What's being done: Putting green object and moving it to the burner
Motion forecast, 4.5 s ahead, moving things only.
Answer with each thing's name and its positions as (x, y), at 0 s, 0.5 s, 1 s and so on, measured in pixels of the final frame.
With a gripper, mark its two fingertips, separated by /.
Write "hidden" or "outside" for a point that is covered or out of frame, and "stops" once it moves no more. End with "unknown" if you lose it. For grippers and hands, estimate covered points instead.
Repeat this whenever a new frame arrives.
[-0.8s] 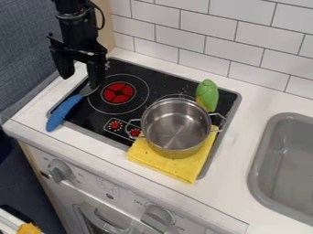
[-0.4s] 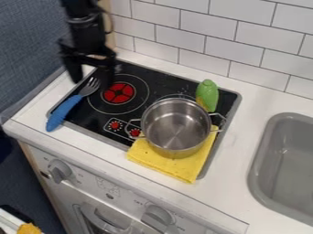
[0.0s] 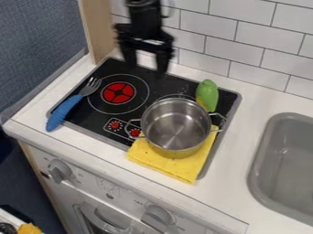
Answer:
green and yellow toy corn: (207, 96) (207, 96) (204, 95) (202, 97) (164, 52) (111, 41) (98, 60) (99, 64) (102, 64) (105, 65)
black robot gripper: (131, 66)/(161, 74) (167, 75)/(197, 86) (186, 93)/(223, 102) (188, 99)/(218, 110) (151, 56)/(177, 63) (98, 45)/(123, 50) (86, 63)/(111, 69) (86, 67)/(110, 73) (89, 67)/(113, 74) (93, 68)/(117, 75)

